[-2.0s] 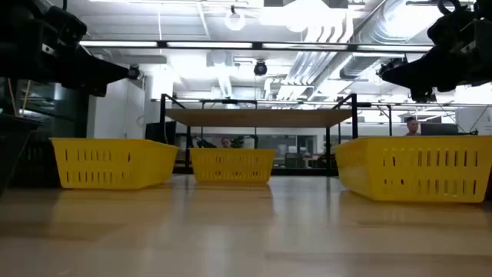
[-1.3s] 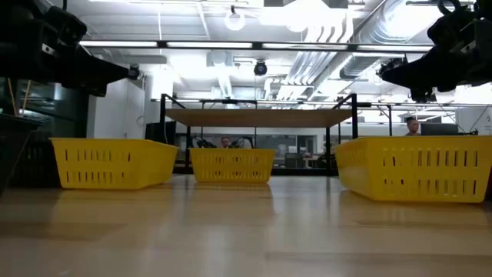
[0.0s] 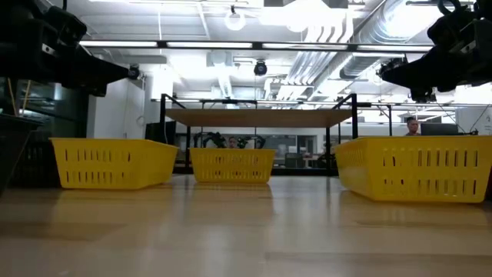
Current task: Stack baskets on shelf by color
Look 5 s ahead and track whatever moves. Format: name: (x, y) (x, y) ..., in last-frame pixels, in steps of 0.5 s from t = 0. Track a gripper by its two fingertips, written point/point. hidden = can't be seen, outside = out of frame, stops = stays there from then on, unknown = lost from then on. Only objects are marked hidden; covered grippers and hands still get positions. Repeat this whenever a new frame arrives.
robot's right gripper: (382, 78)/(382, 78) (382, 78)/(382, 78) (382, 78)/(382, 78) (382, 78)/(382, 78) (382, 78)/(382, 78) (382, 78)/(382, 78) (382, 78)/(382, 78) (381, 42)/(381, 42) (388, 101)/(388, 101) (396, 66)/(396, 66) (390, 116)/(390, 116)

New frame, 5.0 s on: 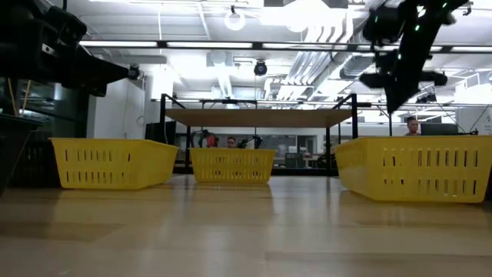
black slotted basket: hidden hidden hidden hidden hidden hidden (393, 103) (316, 55) (313, 82) (319, 95) (320, 95)
robot's right gripper: (390, 116)/(390, 116) (415, 129)/(416, 129) (410, 138)/(430, 135) (413, 155)/(433, 152) (426, 164)/(435, 163) (421, 158)/(422, 158) (403, 86)/(403, 86) (329, 53)/(329, 53) (326, 78)/(326, 78) (331, 90)/(337, 90) (323, 71)/(337, 73)

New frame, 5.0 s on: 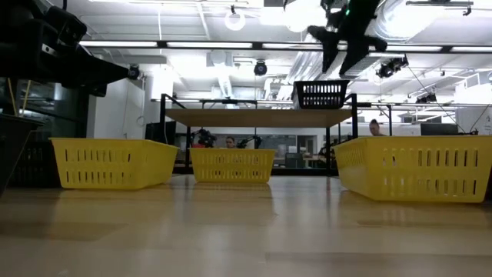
black slotted basket: (477, 169) (477, 169) (477, 169) (477, 169) (477, 169) (477, 169) (477, 169) (477, 169) (477, 169) (474, 167) (450, 110)
yellow slotted basket: (414, 168) (414, 168) (414, 168) (414, 168) (414, 168) (414, 168) (414, 168) (414, 168) (414, 168) (413, 168) (403, 168)
robot's right gripper: (323, 71)/(337, 73) (319, 41)/(319, 41) (325, 87)/(325, 87) (328, 92)/(328, 92) (332, 79)/(332, 79) (370, 61)/(370, 61) (445, 70)/(444, 70) (476, 129)/(464, 124) (485, 158)/(465, 152) (490, 167)/(484, 165) (464, 101)/(464, 101)

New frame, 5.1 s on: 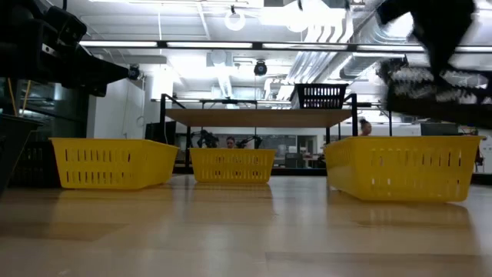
black slotted basket: (444, 95) (324, 17) (320, 53) (318, 68) (318, 68) (318, 68) (318, 68) (315, 71) (320, 88) stops
robot's right gripper: (433, 77)/(433, 77) (339, 19)/(339, 19) (337, 53)/(337, 54) (335, 66)/(335, 66) (335, 66)/(336, 67) (335, 66)/(336, 66) (335, 66)/(336, 66) (331, 65)/(332, 65) (334, 80)/(335, 80) (329, 78)/(335, 80) (323, 61)/(336, 65)

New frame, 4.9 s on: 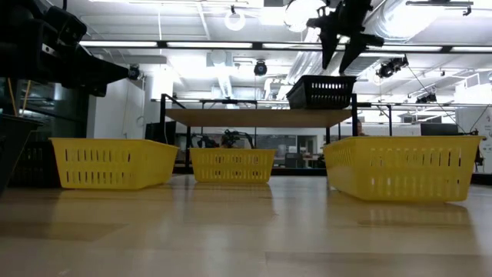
robot's right gripper: (324, 69)/(338, 72) (330, 37)/(331, 38) (319, 72)/(319, 72) (313, 77)/(313, 77) (305, 88)/(305, 88) (304, 88)/(304, 88) (322, 95)/(322, 95) (328, 98)/(328, 98) (332, 84)/(332, 84) (350, 50)/(350, 50) (341, 31)/(341, 31)

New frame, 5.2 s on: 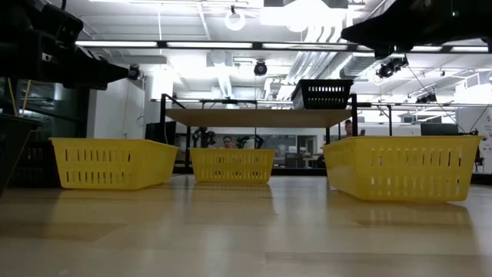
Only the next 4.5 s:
small gray basket: hidden hidden hidden hidden hidden hidden hidden hidden (128, 94) (169, 69)
robot's left gripper: (131, 75)/(131, 75) (132, 59)/(131, 59) (141, 59)/(136, 52) (134, 83)/(130, 83) (123, 128)/(126, 134) (115, 143)/(121, 150) (116, 155)/(122, 162) (107, 160)/(107, 161) (115, 122)/(115, 122) (161, 53)/(161, 53)

